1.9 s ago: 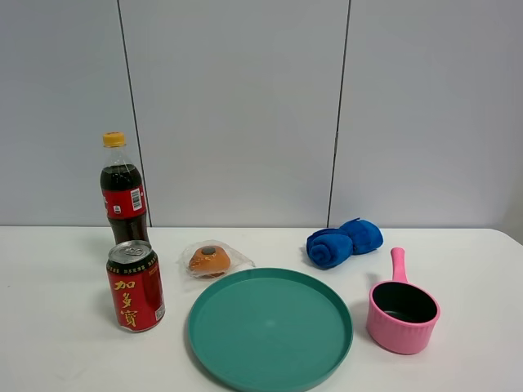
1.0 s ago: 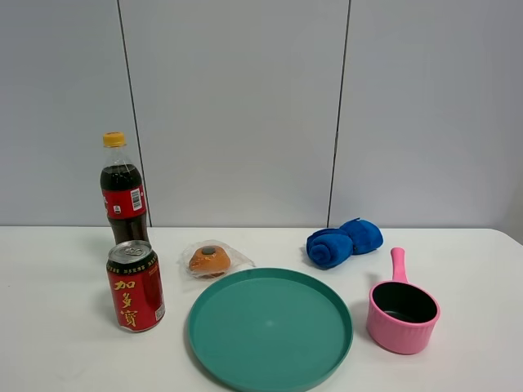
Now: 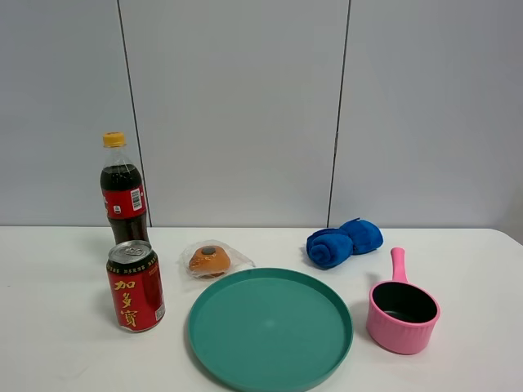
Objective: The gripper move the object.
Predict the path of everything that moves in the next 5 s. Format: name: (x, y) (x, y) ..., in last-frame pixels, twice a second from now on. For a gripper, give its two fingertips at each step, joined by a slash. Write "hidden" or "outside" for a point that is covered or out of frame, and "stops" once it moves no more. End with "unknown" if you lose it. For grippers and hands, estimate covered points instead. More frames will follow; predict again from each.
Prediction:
black robot gripper: outside outside (75, 142)/(76, 131) (92, 141)/(77, 139) (108, 163)/(89, 167) (120, 185)/(105, 192) (138, 186)/(122, 195) (156, 188)/(139, 197) (160, 197)/(144, 204) (162, 198)/(145, 207) (153, 195)/(136, 196)

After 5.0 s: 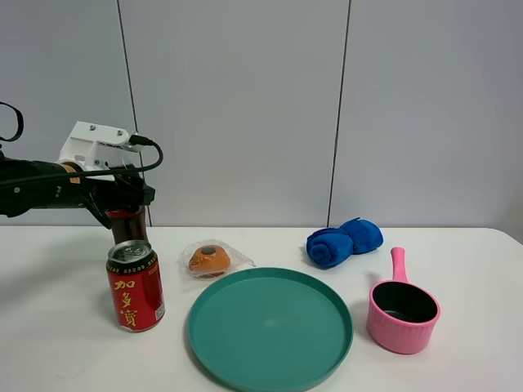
cola bottle with yellow cap: (125, 202) (121, 179) (173, 83) (255, 14) (332, 67) (379, 125) (421, 179) (421, 213) (416, 239) (414, 248) (413, 249)
black robot gripper: (153, 195)/(136, 196) (150, 174)/(133, 174) (204, 65)/(184, 70) outside (387, 57)/(360, 64) (425, 109)/(398, 111) (471, 171)/(445, 168) (470, 206)/(445, 200) (463, 234)/(439, 225) (460, 250)/(437, 241) (478, 242)/(442, 226)

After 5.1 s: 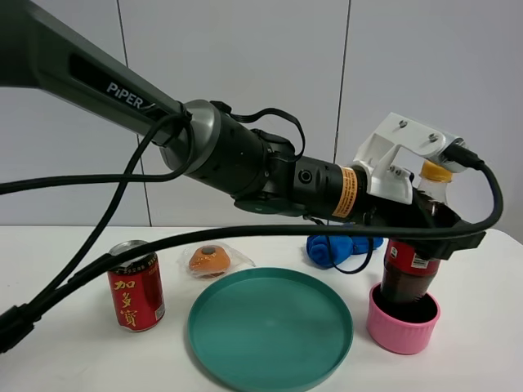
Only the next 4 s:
black robot gripper: (483, 238)/(443, 220) (483, 208)/(445, 195) (454, 50)/(421, 62) outside outside outside outside outside outside

